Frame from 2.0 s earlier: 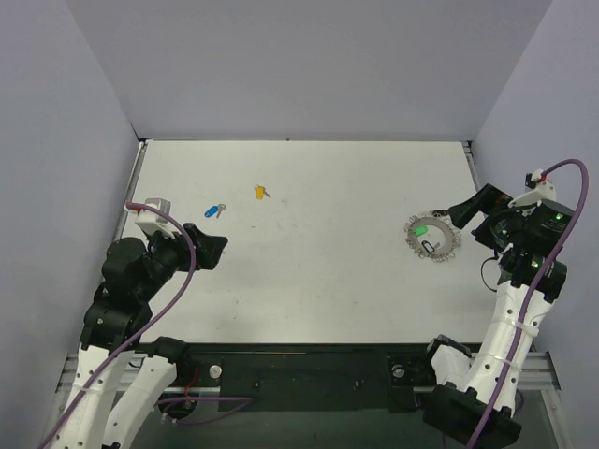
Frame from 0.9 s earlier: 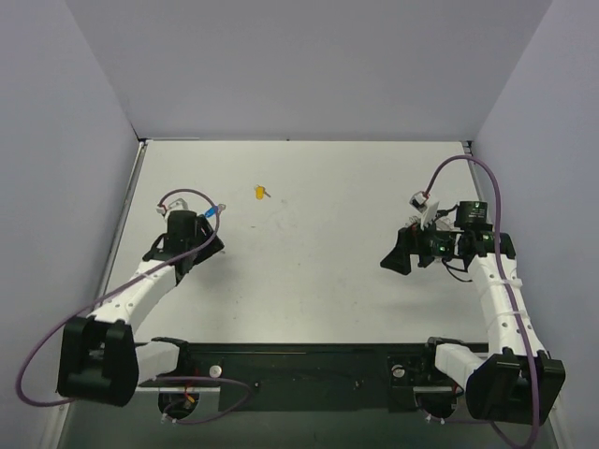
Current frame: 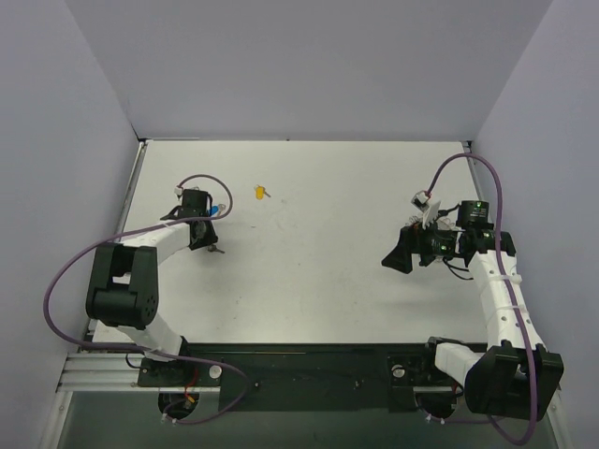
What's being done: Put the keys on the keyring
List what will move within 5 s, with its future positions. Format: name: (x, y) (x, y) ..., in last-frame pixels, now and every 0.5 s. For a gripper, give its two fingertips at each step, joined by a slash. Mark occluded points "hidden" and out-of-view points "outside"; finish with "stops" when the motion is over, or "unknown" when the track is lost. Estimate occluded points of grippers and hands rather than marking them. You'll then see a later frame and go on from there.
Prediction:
key with black tag: (212, 248) (212, 248) (213, 245) (243, 240) hidden (351, 291) (355, 291) (358, 289) (358, 290) stops
robot's left gripper: (202, 245)/(210, 242) (205, 247)/(209, 245) (208, 243)/(208, 243) (243, 238)/(243, 238) (329, 278)/(329, 278) (353, 285)/(353, 285) (359, 286)/(359, 286) stops
robot's right gripper: (383, 262)/(401, 248) (383, 263)/(401, 249) (382, 265)/(400, 251) (383, 275)/(397, 255) (378, 300)/(374, 270) (373, 299)/(366, 277) (369, 292)/(366, 283) (368, 291)/(365, 285) stops

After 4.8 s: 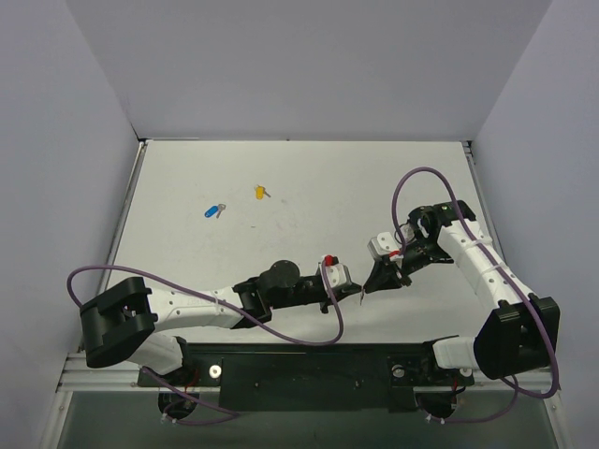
robot's left gripper: (361, 289)/(361, 289) (358, 287)/(361, 296) (343, 286)/(347, 300) (358, 281)/(362, 291) (361, 289)/(364, 296) (363, 290)/(365, 295) (365, 292)/(365, 292) (358, 295)/(358, 295) (354, 292)/(354, 292) stops

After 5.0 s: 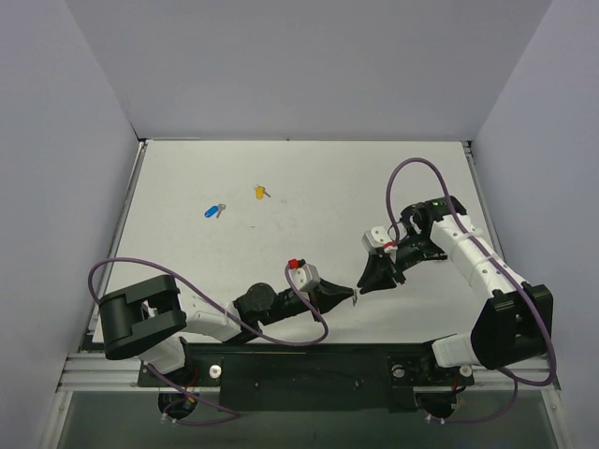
key with black tag: (353, 296) (355, 296) (363, 295) (372, 294) (373, 294) (373, 294) (370, 294) (364, 291) (357, 289) (358, 277) (358, 280)
robot's left gripper: (353, 291)/(353, 291) (353, 291)/(353, 291) (351, 286)/(354, 294) (343, 274)/(352, 291) (363, 282)/(368, 292) (369, 284)/(372, 291) (372, 286)/(374, 290) (374, 289)/(374, 289) (358, 286)/(358, 286) (358, 270)/(358, 270) (357, 274)/(357, 274)
robot's right gripper: (360, 292)/(357, 286) (357, 295)/(355, 290) (358, 294)/(356, 291) (374, 293)/(373, 291) (376, 291)/(375, 289) (376, 291)/(375, 289) (376, 291)/(375, 289) (377, 292)/(376, 289) (375, 289)/(374, 278) (368, 293)/(365, 280) (366, 277)/(363, 269)

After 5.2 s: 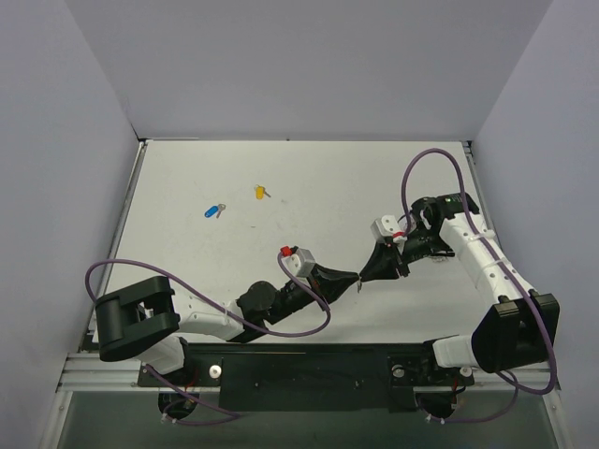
key with black tag: (358, 282) (358, 283) (358, 284) (357, 284) (357, 284) (356, 285) (356, 285) (362, 286) (373, 288) stops
robot's left gripper: (358, 275)/(358, 275) (357, 276)/(357, 276) (357, 278)/(357, 278) (357, 278)/(357, 278) (356, 279)/(356, 279) (356, 279)/(356, 279) (355, 278)/(355, 278) (329, 266)/(345, 287) (350, 273)/(361, 291) (360, 277)/(364, 287) (366, 279)/(369, 289)
robot's right gripper: (361, 279)/(360, 274) (361, 280)/(360, 277) (361, 281)/(359, 276) (361, 281)/(359, 276) (360, 281)/(358, 276) (359, 281)/(357, 277) (358, 282)/(357, 279) (370, 284)/(369, 281) (377, 287)/(376, 284) stops

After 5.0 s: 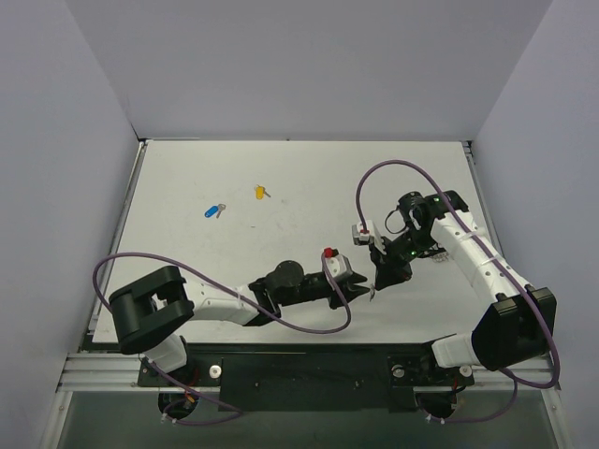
key with black tag: (373, 291) (373, 292) (373, 293) (375, 295) (371, 296) (357, 297) stops
robot's left gripper: (366, 279)/(369, 288) (372, 283)/(374, 287) (375, 284)/(376, 287) (373, 288)/(373, 288) (365, 290)/(365, 290) (353, 292)/(353, 292) stops
robot's right gripper: (376, 289)/(376, 286) (375, 290)/(375, 287) (376, 291)/(376, 288) (376, 291)/(376, 288) (377, 293)/(375, 282) (366, 290)/(360, 277) (359, 289)/(355, 281) (357, 290)/(354, 283) stops

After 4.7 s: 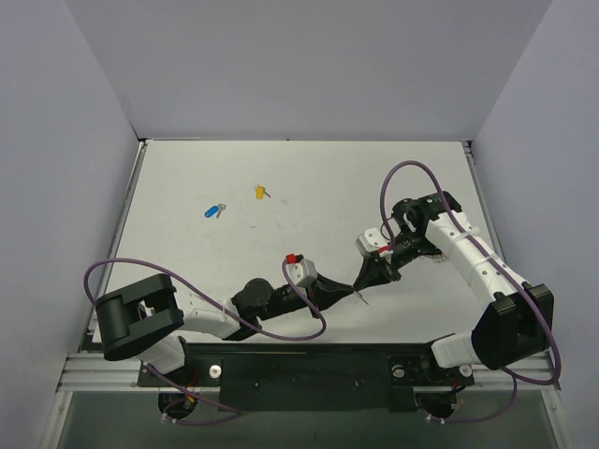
robot's left gripper: (353, 289)/(353, 289) (353, 287)/(355, 294) (339, 273)/(346, 291) (352, 283)/(356, 291) (355, 290)/(359, 296) (357, 291)/(360, 295) (359, 294)/(359, 295) (358, 292)/(359, 293) (351, 291)/(351, 291) (351, 281)/(351, 281) (352, 281)/(352, 281)

